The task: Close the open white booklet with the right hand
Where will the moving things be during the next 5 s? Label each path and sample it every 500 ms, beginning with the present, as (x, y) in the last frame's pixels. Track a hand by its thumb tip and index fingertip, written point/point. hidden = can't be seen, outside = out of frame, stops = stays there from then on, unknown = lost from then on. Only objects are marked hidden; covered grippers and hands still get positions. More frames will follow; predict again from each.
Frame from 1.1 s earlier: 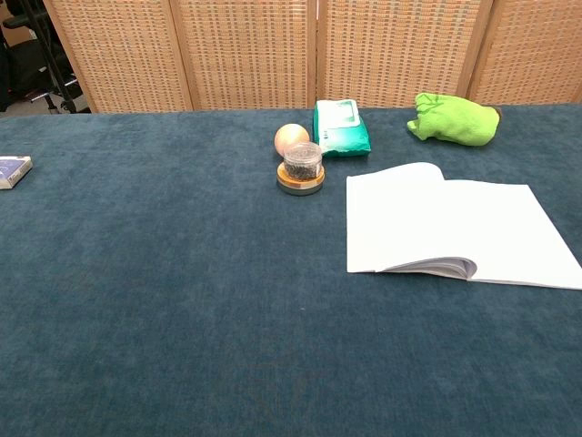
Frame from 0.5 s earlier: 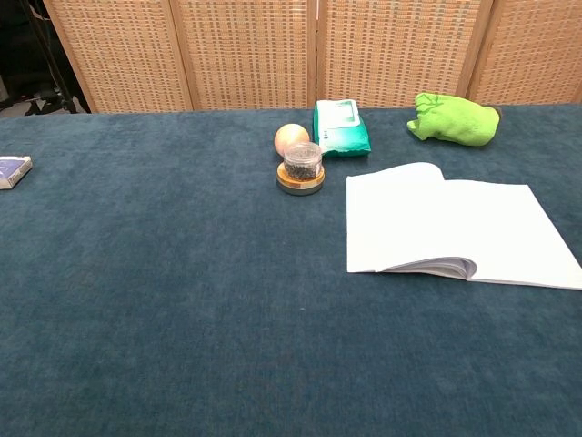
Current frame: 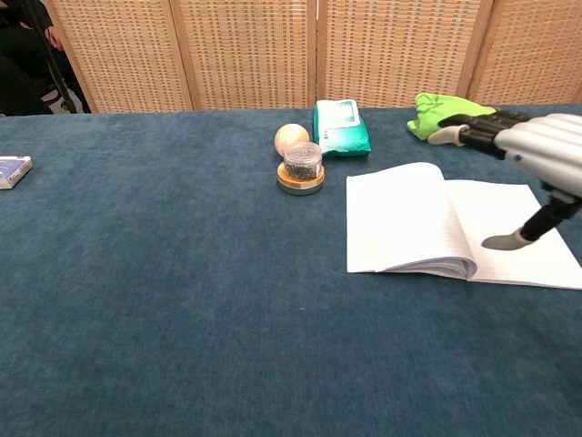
white booklet with yellow spine: (457, 227) (457, 227) (457, 227) (457, 227) (457, 227) (457, 227) (457, 227) (457, 219) (461, 208) (481, 202) (512, 192)
right robot hand: (484, 243)/(429, 139) (436, 270)/(385, 177) (418, 283)/(368, 193) (411, 286)/(360, 198) (408, 285)/(356, 197) (404, 282)/(354, 194) (401, 280)/(353, 192) (399, 251)/(355, 188) (403, 220)/(365, 180) (434, 205)/(400, 165) (498, 184)/(477, 148)

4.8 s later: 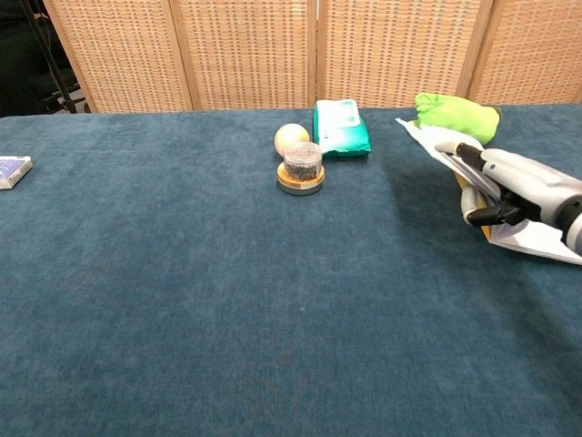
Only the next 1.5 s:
white booklet with yellow spine: (503, 197) (526, 184) (531, 199) (534, 206)
right robot hand: (468, 187)/(436, 147) (543, 179)/(537, 150) outside outside

